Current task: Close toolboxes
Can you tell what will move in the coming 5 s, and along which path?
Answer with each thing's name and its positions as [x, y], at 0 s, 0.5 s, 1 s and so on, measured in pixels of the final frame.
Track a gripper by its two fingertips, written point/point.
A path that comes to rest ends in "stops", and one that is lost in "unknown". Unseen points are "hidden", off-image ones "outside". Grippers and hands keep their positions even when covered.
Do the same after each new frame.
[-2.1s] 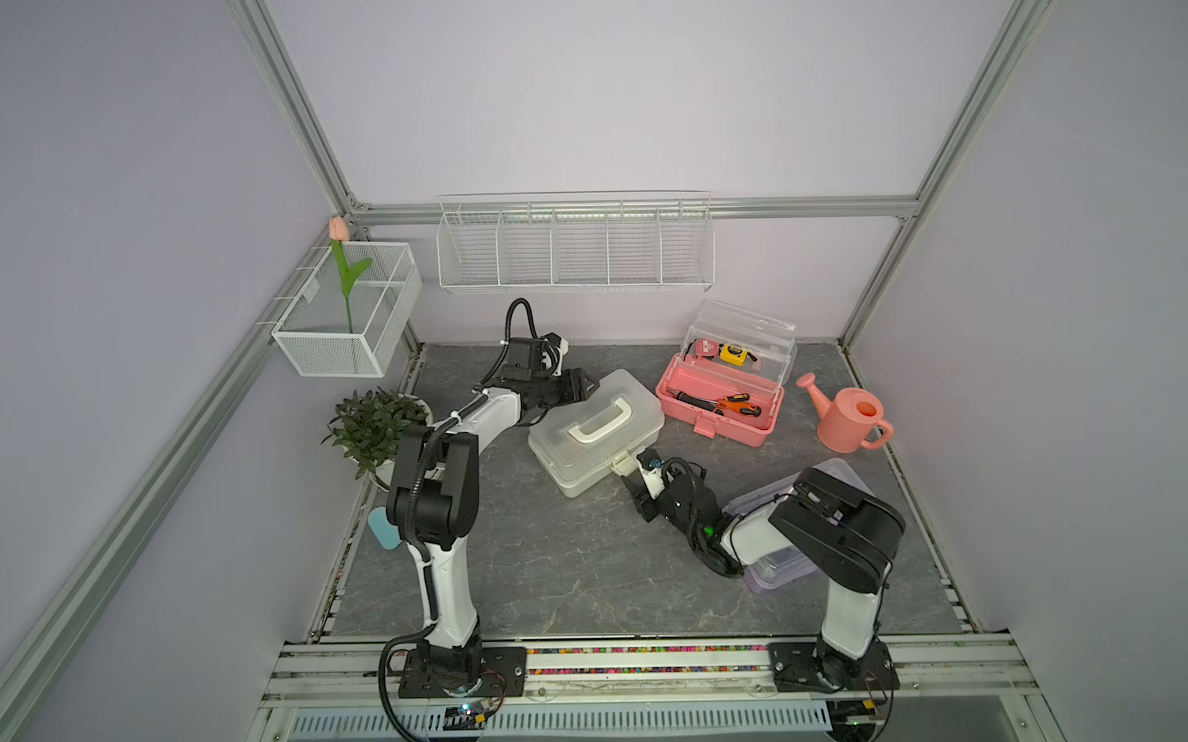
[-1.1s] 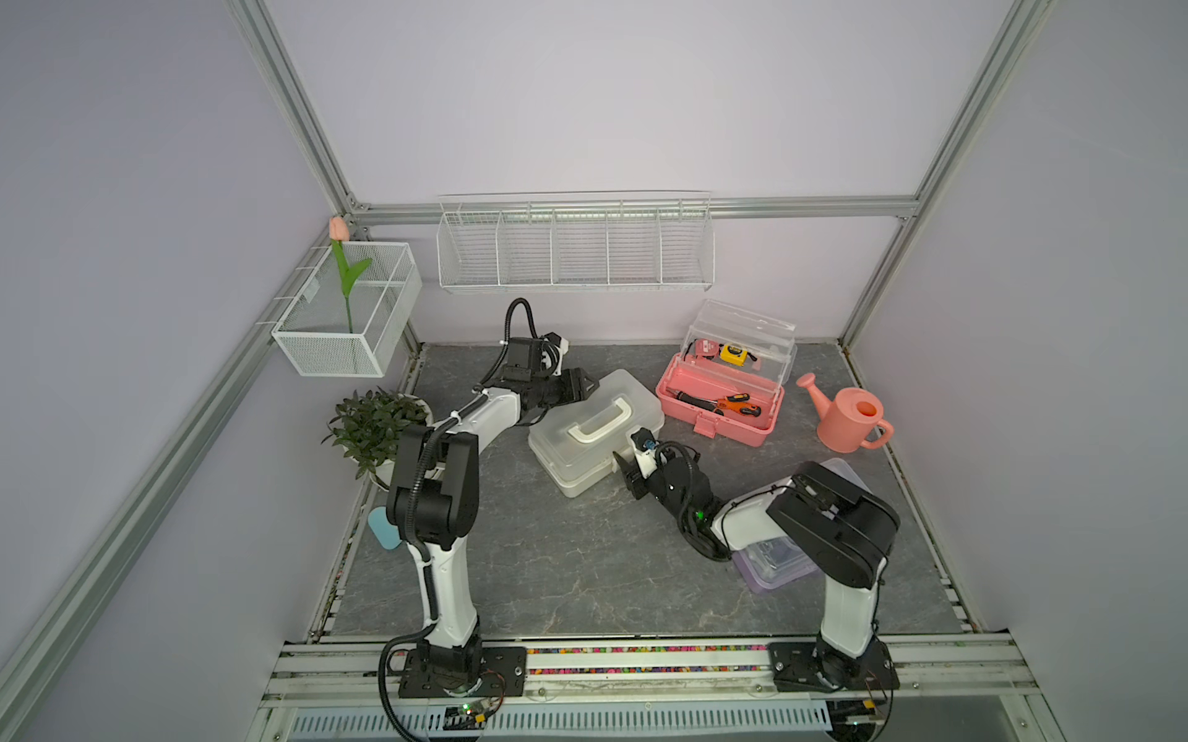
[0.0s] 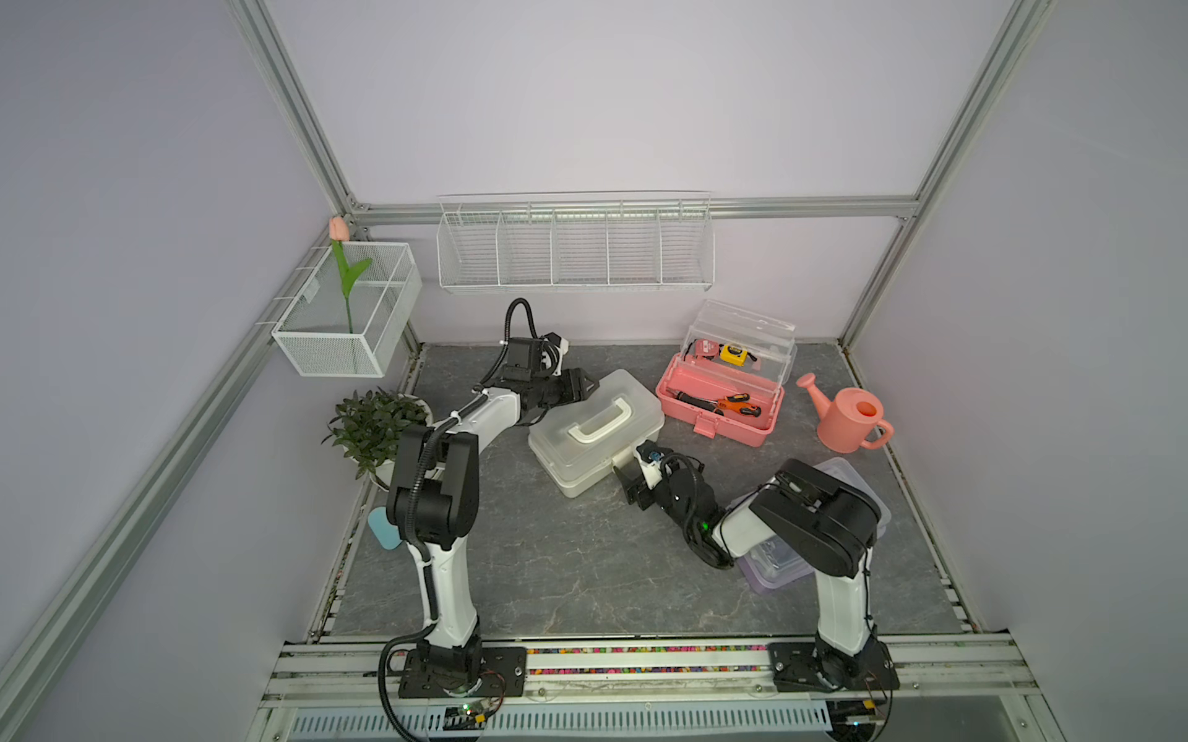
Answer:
robot's right gripper: [616, 467]/[645, 446] [613, 462]/[637, 445] [619, 466]/[639, 452] [619, 460]/[637, 447] [616, 449]/[633, 437] [617, 448]/[635, 437] [617, 449]/[635, 438] [624, 439]/[647, 429] [620, 459]/[638, 460] stops

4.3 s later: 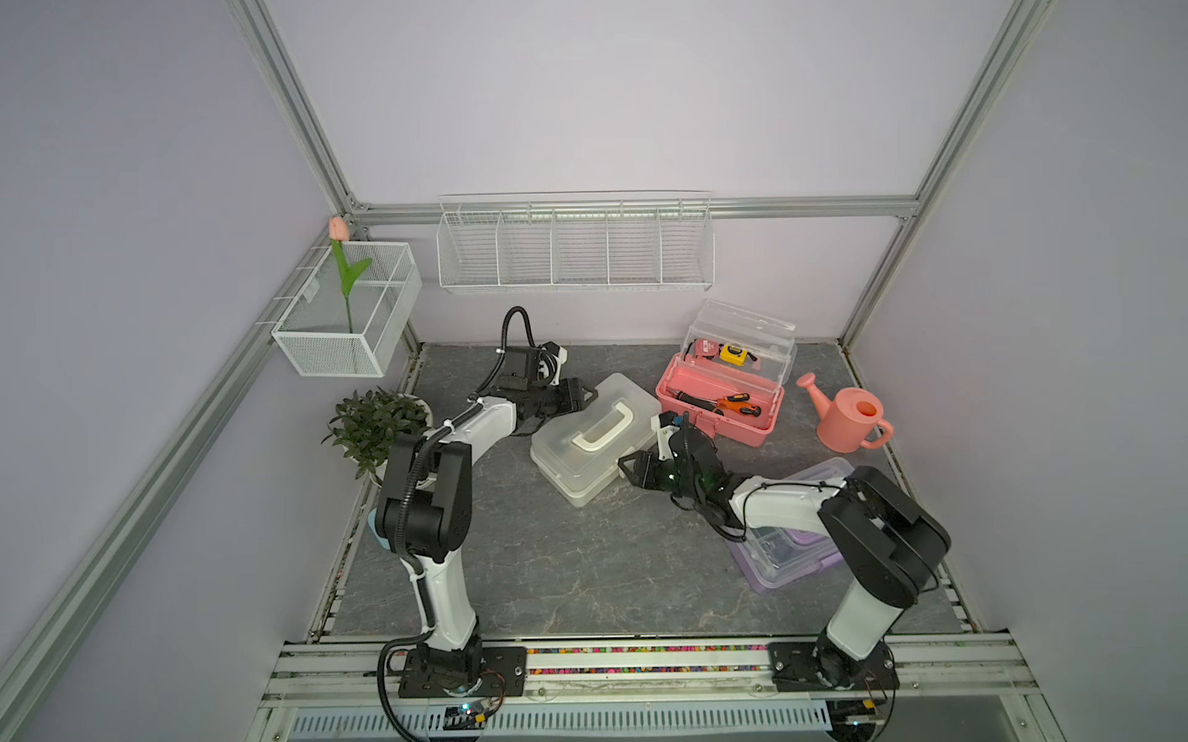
white translucent toolbox: [596, 440] [595, 438] [594, 437] [593, 436] [591, 436] [585, 436] [558, 427] [543, 422] stops
robot's left gripper: [580, 401]/[598, 396] [578, 398]/[593, 395] [577, 398]/[592, 394] [576, 397]/[590, 394] [573, 396]/[589, 392] [555, 414]/[579, 403] [535, 402]/[563, 391] [535, 409]/[562, 397] [541, 421]/[574, 407] [540, 427]/[573, 410] [544, 433]/[575, 415]
robot's right gripper: [619, 461]/[634, 464] [617, 457]/[630, 460] [622, 450]/[633, 452] [620, 449]/[630, 452] [616, 450]/[626, 453] [617, 444]/[629, 448] [577, 421]/[590, 423] [540, 417]/[554, 416] [626, 393]/[650, 384] [654, 392]/[680, 378] [646, 405]/[665, 395]

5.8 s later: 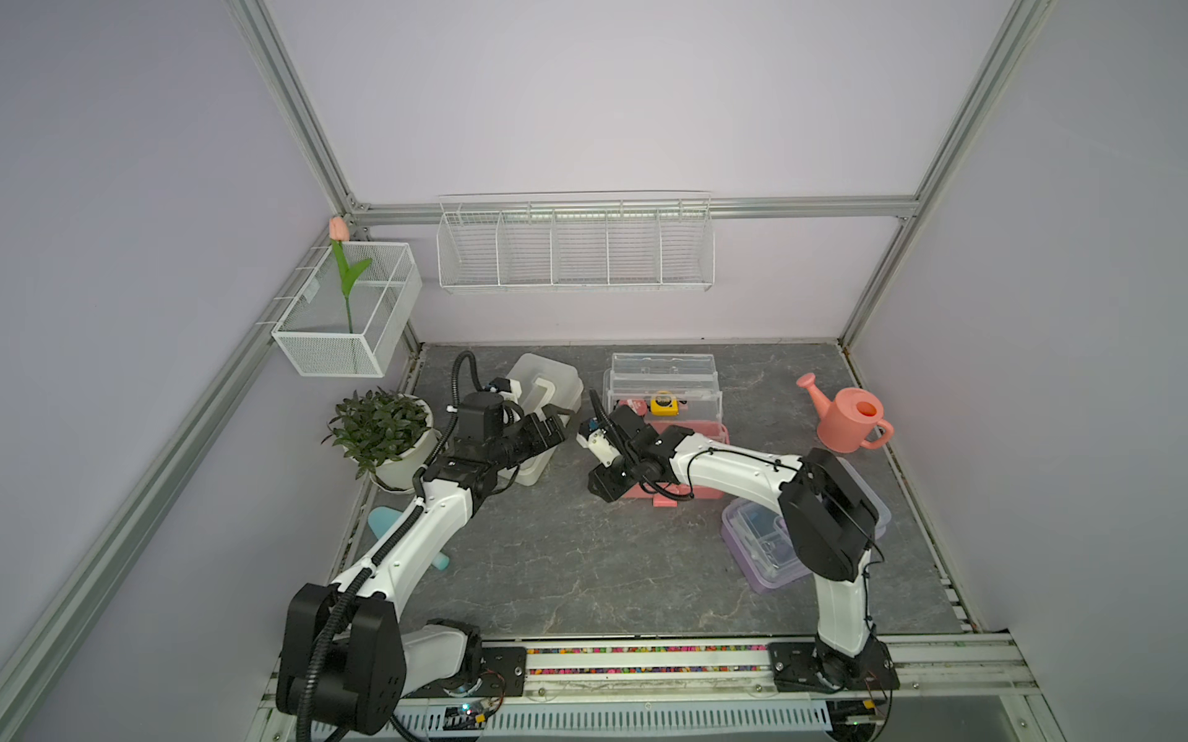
pink toolbox with clear lid: [666, 429] [661, 434] [655, 440] [653, 441] [653, 441] [653, 443] [651, 445] stops
robot's left gripper: [541, 434]/[573, 415] [524, 423]/[560, 404] [571, 454]/[604, 442] [578, 493]/[607, 485] [582, 493]/[605, 487] [579, 492]/[601, 486] stops
robot's right gripper: [591, 489]/[606, 477] [592, 460]/[614, 445] [690, 394]/[717, 393] [722, 383]/[744, 389] [704, 375]/[719, 379] [693, 377]/[705, 379] [695, 384]/[704, 386] [706, 402]/[719, 404] [712, 408]/[723, 411] [706, 406]/[708, 406] [711, 386]/[713, 386]

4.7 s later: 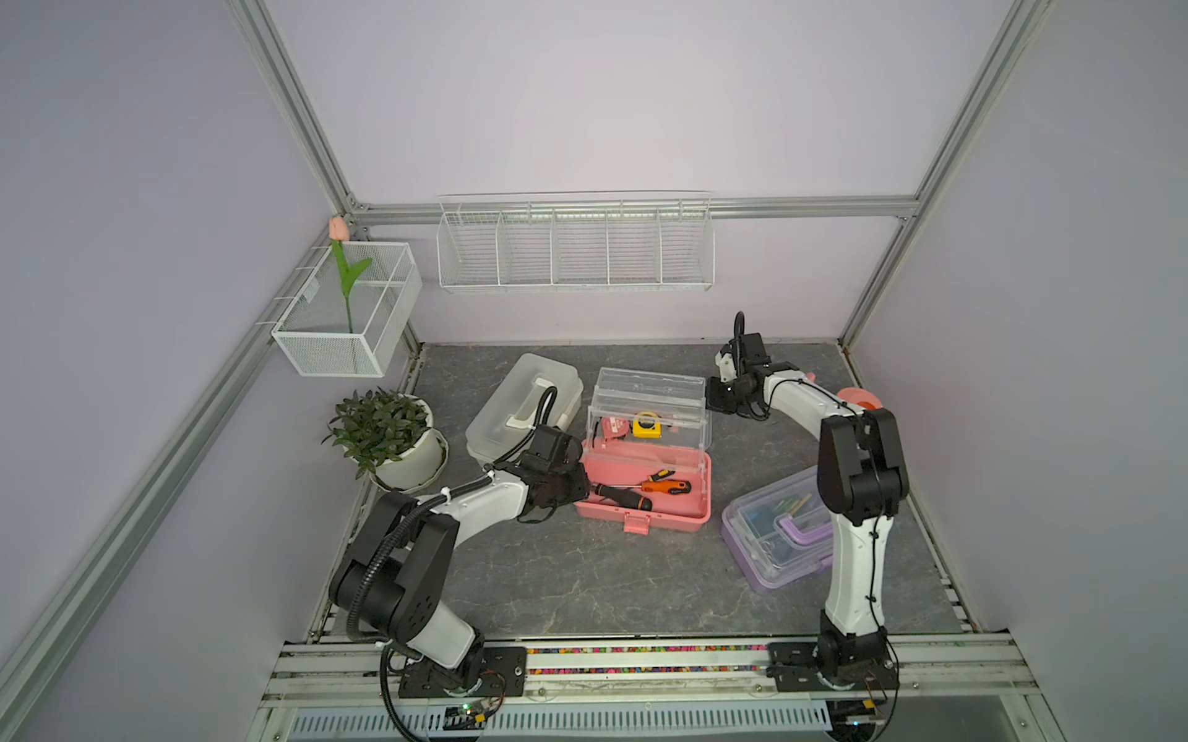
robot's left gripper: [578, 489]/[590, 485] [582, 485]/[594, 481] [582, 482]/[594, 479] [581, 479]/[592, 476] [569, 468]/[580, 465] [579, 459]/[590, 455] [579, 462]/[590, 457] [568, 446]/[595, 435] [562, 446]/[589, 434] stops
robot's right gripper: [706, 403]/[708, 403] [713, 383]/[715, 383] [717, 394]/[720, 393] [713, 428]/[717, 427] [682, 476]/[689, 473] [651, 522]/[655, 516] [660, 485]/[669, 477] [693, 435]/[703, 434] [723, 366]/[736, 369] [707, 368]/[718, 370] [702, 383]/[711, 383]

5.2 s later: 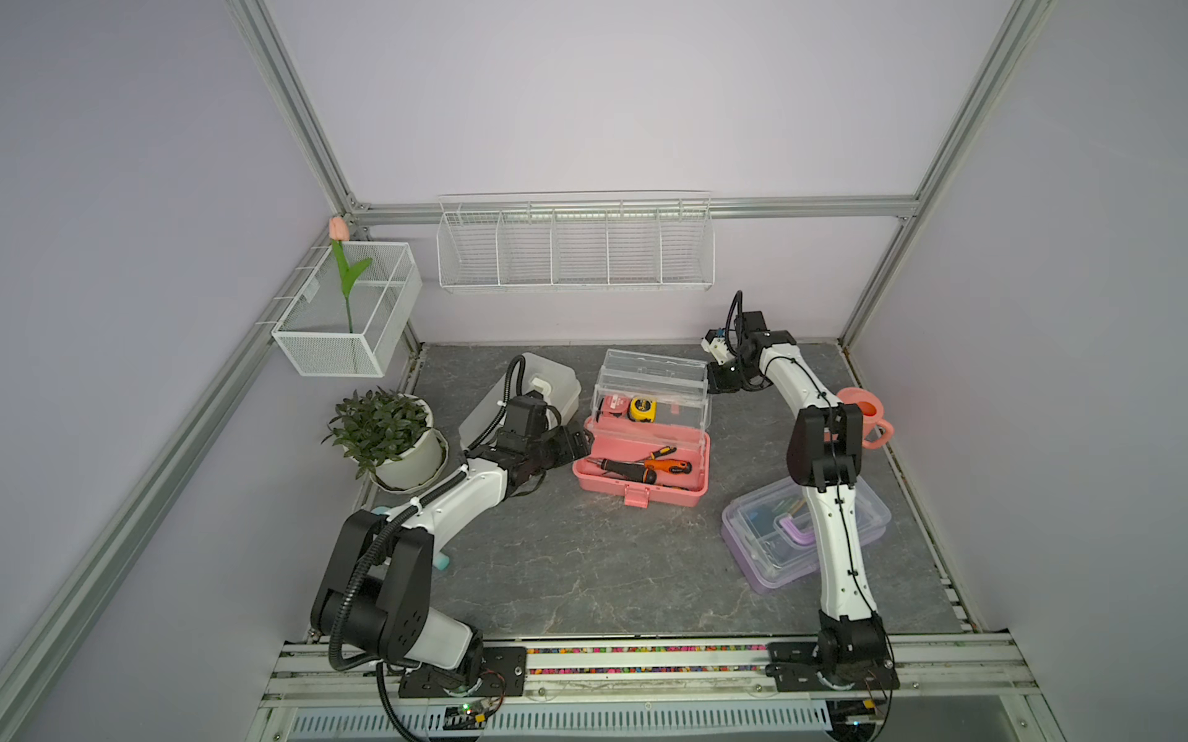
pink toolbox with clear lid: [646, 432] [655, 447] [653, 449] [648, 445] [634, 440] [616, 449] [612, 451] [609, 454] [609, 456] stops
robot's left gripper: [558, 452]/[592, 437] [555, 451]/[589, 436] [558, 449]/[590, 435] [558, 448]/[590, 433] [550, 464]/[583, 448] [543, 452]/[577, 437] [533, 408]/[569, 392] [542, 399]/[576, 383] [566, 408]/[600, 394] [589, 362]/[622, 354] [585, 412]/[617, 404]
robot's right gripper: [700, 390]/[708, 389] [708, 397]/[712, 397] [719, 389]/[722, 389] [720, 377]/[724, 376] [694, 393]/[697, 392] [683, 419]/[686, 418] [667, 449]/[680, 442] [654, 494]/[688, 471] [656, 495]/[700, 471] [645, 534]/[682, 506] [640, 511]/[677, 493]

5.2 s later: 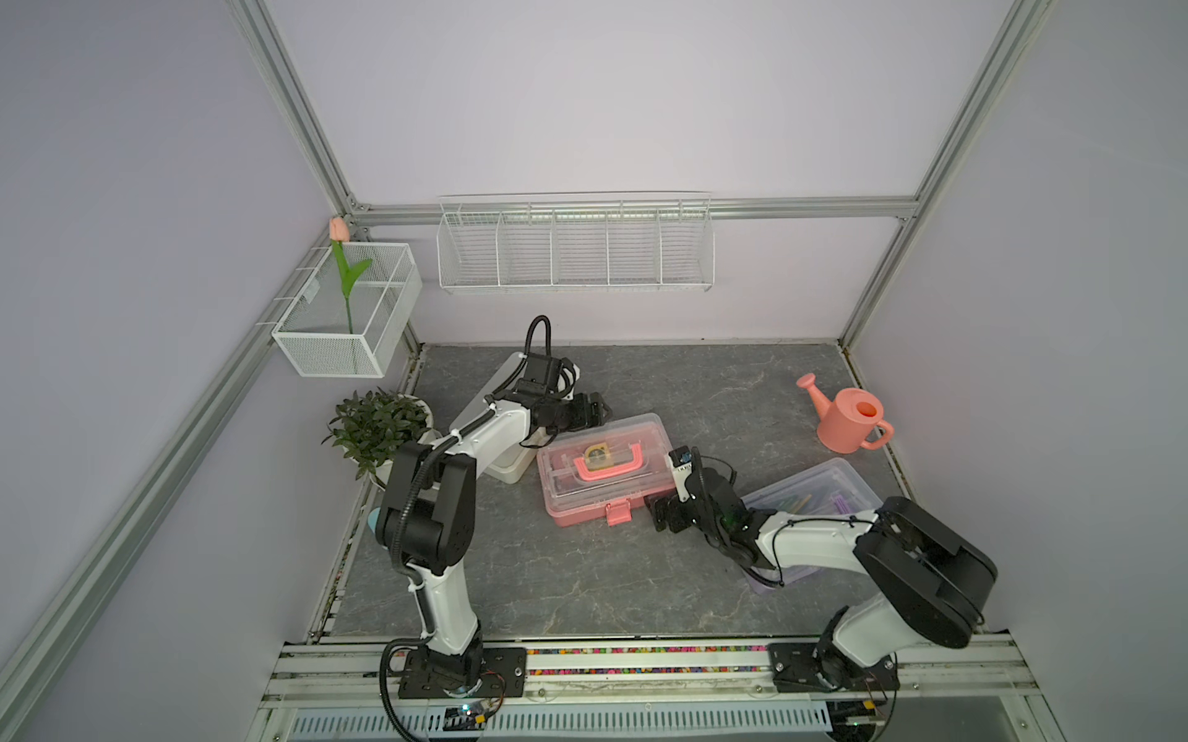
pink toolbox with clear lid: [605, 469] [585, 477] stops
robot's left gripper: [580, 422]/[612, 414] [561, 440]/[595, 431] [556, 445]/[591, 435] [551, 456]/[587, 447] stops
robot's right gripper: [645, 499]/[682, 483] [625, 492]/[658, 474] [638, 512]/[666, 488] [619, 530]/[644, 499] [610, 520]/[638, 488] [612, 515]/[630, 494] [621, 518]/[635, 500] [615, 518]/[635, 491] [609, 515]/[623, 495] [615, 516]/[627, 498] [629, 520]/[641, 502]

